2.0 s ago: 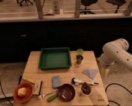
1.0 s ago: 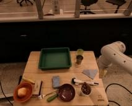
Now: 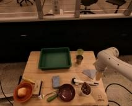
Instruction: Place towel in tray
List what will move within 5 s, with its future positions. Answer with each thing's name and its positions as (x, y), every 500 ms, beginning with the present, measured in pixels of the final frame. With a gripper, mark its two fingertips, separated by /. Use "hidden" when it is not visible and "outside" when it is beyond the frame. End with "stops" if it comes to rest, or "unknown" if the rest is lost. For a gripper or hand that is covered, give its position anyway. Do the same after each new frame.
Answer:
grey folded towel: (91, 73) (91, 73) (91, 73) (91, 73) (91, 73) (91, 73) (90, 74) (91, 74) (92, 73) (89, 72) (88, 71)
white dish brush with black bristles: (84, 82) (84, 82) (84, 82) (84, 82) (84, 82) (84, 82) (84, 82) (84, 76) (84, 74) (83, 73) (81, 71)
robot's right gripper: (98, 80)/(94, 66) (97, 81)/(94, 68) (96, 83)/(93, 70) (95, 84)/(93, 71) (94, 84)/(92, 71) (94, 84)/(92, 72) (93, 82)/(91, 73) (92, 79)/(92, 76) (92, 76)/(92, 75) (91, 73)/(91, 72) (89, 71)/(89, 69)

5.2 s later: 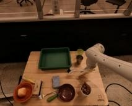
grey folded towel: (87, 70) (86, 71) (86, 72) (85, 72) (85, 71) (85, 71) (84, 70) (83, 69) (82, 68) (80, 66) (79, 65)
white dish brush with black bristles: (81, 71) (81, 74) (80, 78) (80, 81) stops
robot's right gripper: (89, 72)/(89, 68) (90, 78)/(87, 67) (90, 79)/(87, 67) (90, 78)/(87, 66) (89, 76)/(87, 64) (87, 75)/(86, 66) (87, 73)/(87, 70) (88, 73)/(88, 72) (88, 72)/(88, 71) (89, 69)/(89, 68) (88, 67)/(88, 66)

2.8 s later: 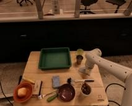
grey folded towel: (85, 71) (84, 69) (82, 68) (81, 67) (79, 66) (78, 64) (76, 63) (75, 62) (73, 61) (72, 60) (71, 58)
robot's right gripper: (87, 74)/(86, 69) (88, 72)/(88, 72) (88, 73)/(88, 72) (89, 70)/(89, 69) (89, 67)/(89, 67) (88, 66)/(88, 64) (87, 63)/(87, 62) (83, 61)/(83, 60) (81, 61)/(81, 60) (76, 60)/(76, 59) (73, 59)/(73, 58)

